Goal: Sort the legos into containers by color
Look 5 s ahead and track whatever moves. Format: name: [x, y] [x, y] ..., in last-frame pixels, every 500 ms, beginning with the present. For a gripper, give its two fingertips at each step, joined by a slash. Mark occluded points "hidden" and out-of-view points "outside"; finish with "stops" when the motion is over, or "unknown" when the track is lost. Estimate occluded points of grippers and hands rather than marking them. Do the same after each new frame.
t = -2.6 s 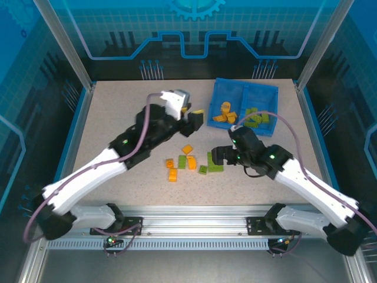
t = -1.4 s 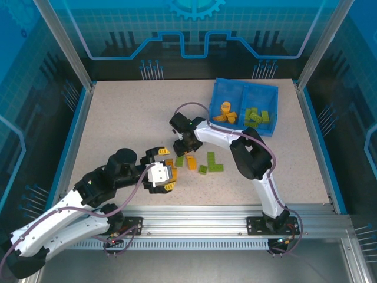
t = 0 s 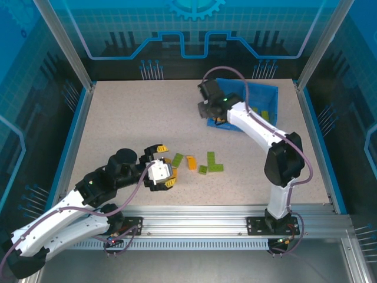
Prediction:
small green square lego brick: [203, 170] [203, 170] [203, 170] [203, 170] [202, 169] [198, 168] [195, 168] stops
robot's right gripper: [204, 110]/[212, 108] [223, 106]/[232, 105] [225, 103]/[237, 102] [216, 163]/[233, 161] [209, 168]/[226, 166] [204, 167]/[219, 164] [205, 172]/[220, 168] [212, 174]/[218, 172] [234, 132]/[240, 132] [256, 104]/[263, 107] [252, 105]/[264, 110]

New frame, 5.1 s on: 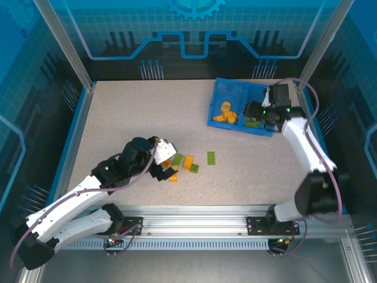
orange sloped lego brick: [187, 164] [187, 164] [187, 164] [187, 164] hidden hidden hidden hidden hidden [218, 112] [218, 112]
robot's left gripper: [164, 144]/[176, 165] [171, 152]/[190, 155] [182, 158]/[194, 159] [183, 163]/[191, 164] [189, 155]/[195, 155] [229, 105]/[236, 106] [223, 99]/[232, 101] [219, 105]/[231, 107] [176, 130]/[188, 140] [167, 170]/[169, 195] [166, 165]/[169, 190]
robot's right gripper: [247, 111]/[259, 116] [219, 163]/[235, 162] [223, 164]/[241, 164] [224, 164]/[242, 164] [224, 162]/[242, 163] [233, 156]/[251, 158] [240, 160]/[259, 163] [235, 160]/[255, 162] [199, 162]/[217, 157] [187, 169]/[200, 157] [186, 166]/[191, 160]

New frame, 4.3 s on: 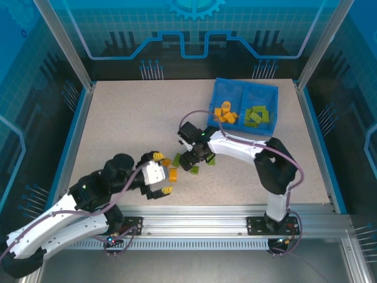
robot's left gripper: [165, 159]/[172, 185] [166, 166]/[169, 191] [165, 162]/[169, 188] [160, 152]/[169, 176] [154, 147]/[167, 168] [147, 141]/[164, 157] [146, 143]/[166, 143] [154, 158]/[169, 157] [161, 161]/[171, 161] [162, 161]/[169, 161] [173, 151]/[179, 152]
robot's right gripper: [187, 165]/[202, 154] [186, 167]/[193, 159] [189, 165]/[193, 162] [216, 115]/[222, 113] [223, 95]/[232, 94] [223, 94]/[234, 94] [198, 143]/[211, 138] [191, 169]/[206, 160] [191, 165]/[208, 156] [192, 164]/[208, 156] [197, 159]/[215, 151]

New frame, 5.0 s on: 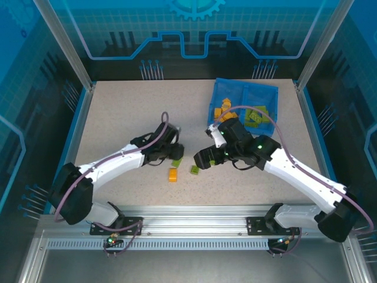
robot's left gripper: [174, 150]/[180, 151] [220, 107]/[226, 110] [228, 90]/[239, 96] [204, 103]/[218, 111] [175, 149]/[181, 175] [176, 167]/[175, 192] [175, 169]/[174, 194] [173, 162]/[175, 188] [169, 156]/[174, 181] [166, 153]/[173, 178] [167, 161]/[170, 185]
robot's right gripper: [197, 159]/[215, 151] [224, 144]/[246, 141] [234, 149]/[257, 147] [225, 150]/[247, 147] [208, 157]/[229, 156] [205, 162]/[218, 161] [207, 161]/[213, 161] [224, 134]/[230, 135] [254, 100]/[260, 102] [252, 97]/[262, 101] [210, 147]/[226, 150]

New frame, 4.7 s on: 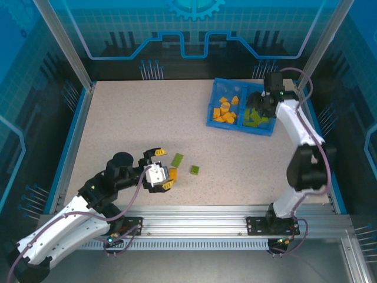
small green square lego brick: [194, 170] hidden hidden hidden hidden hidden [250, 105] [249, 108] stops
robot's left gripper: [166, 154]/[172, 179] [167, 162]/[169, 186] [170, 165]/[170, 190] [170, 166]/[170, 191] [169, 160]/[171, 185] [166, 154]/[172, 178] [164, 146]/[174, 169] [157, 136]/[176, 144] [167, 153]/[186, 154] [172, 160]/[182, 161] [176, 160]/[182, 160]
robot's right gripper: [250, 103]/[261, 108] [198, 166]/[217, 167] [190, 169]/[203, 170] [196, 170]/[202, 171] [211, 144]/[217, 145] [259, 101]/[264, 104] [252, 97]/[261, 101] [244, 109]/[256, 115] [208, 160]/[223, 158] [209, 164]/[226, 162] [210, 162]/[227, 160]

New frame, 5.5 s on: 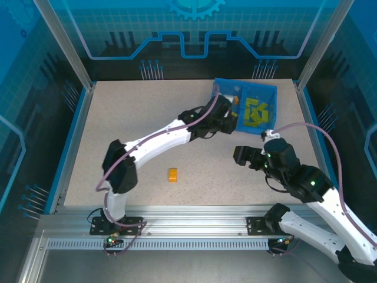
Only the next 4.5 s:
orange rounded oblong lego brick: [173, 175] [173, 175] [173, 175] [173, 175] [173, 175] [173, 175] [177, 175] [193, 152] hidden hidden
robot's left gripper: [227, 121]/[233, 122] [253, 108]/[259, 110] [252, 104]/[261, 108] [204, 112]/[216, 120] [159, 160]/[168, 185] [154, 176]/[158, 201] [155, 177]/[157, 202] [159, 170]/[163, 195] [176, 140]/[184, 164] [173, 132]/[186, 152]
robot's right gripper: [238, 149]/[258, 152] [258, 154]/[278, 161] [258, 155]/[279, 162] [225, 156]/[246, 156] [179, 170]/[199, 165] [166, 178]/[181, 173] [173, 176]/[178, 174] [188, 157]/[194, 156] [225, 118]/[231, 118] [222, 91]/[227, 92]

